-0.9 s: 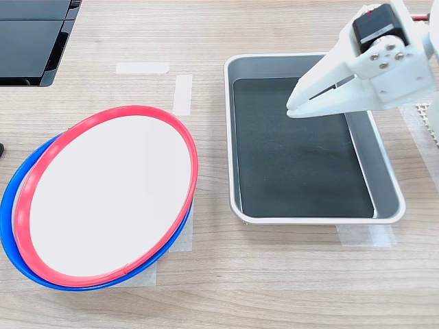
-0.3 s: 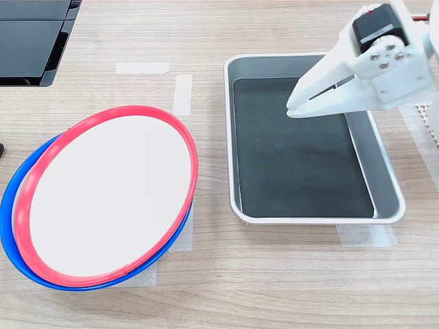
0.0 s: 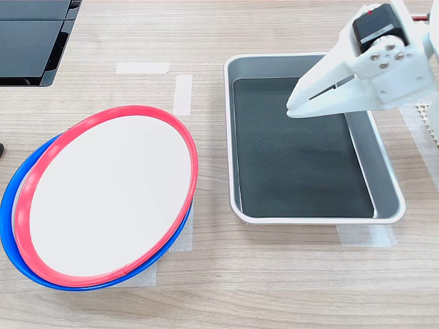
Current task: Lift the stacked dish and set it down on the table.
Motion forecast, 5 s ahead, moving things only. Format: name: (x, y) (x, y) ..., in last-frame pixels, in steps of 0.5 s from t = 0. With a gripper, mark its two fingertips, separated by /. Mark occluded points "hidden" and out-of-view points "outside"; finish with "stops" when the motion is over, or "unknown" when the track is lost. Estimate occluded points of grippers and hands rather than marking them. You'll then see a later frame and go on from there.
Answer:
white bowl with red rim: (106, 196) (106, 196) (106, 196) (106, 196) (106, 196) (106, 196) (103, 202) (101, 127) (100, 33) (127, 69) (130, 75)
white robot gripper: (287, 107)/(288, 114) (287, 107)/(288, 114) (287, 107)/(288, 114) (267, 96)/(269, 104) (206, 120)/(229, 123) (178, 159)/(207, 156) (183, 159)/(201, 158) (182, 98)/(194, 105) (177, 24)/(187, 41) (190, 57)/(199, 70) (190, 62)/(205, 73)

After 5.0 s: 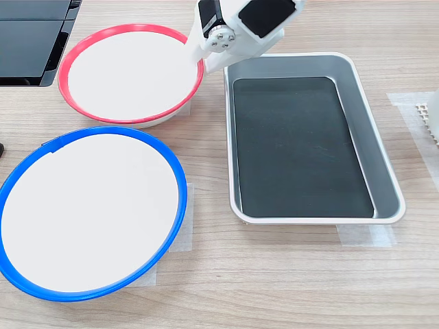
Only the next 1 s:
white robot gripper: (190, 62)/(205, 73) (226, 75)/(234, 85) (261, 88)/(262, 97)

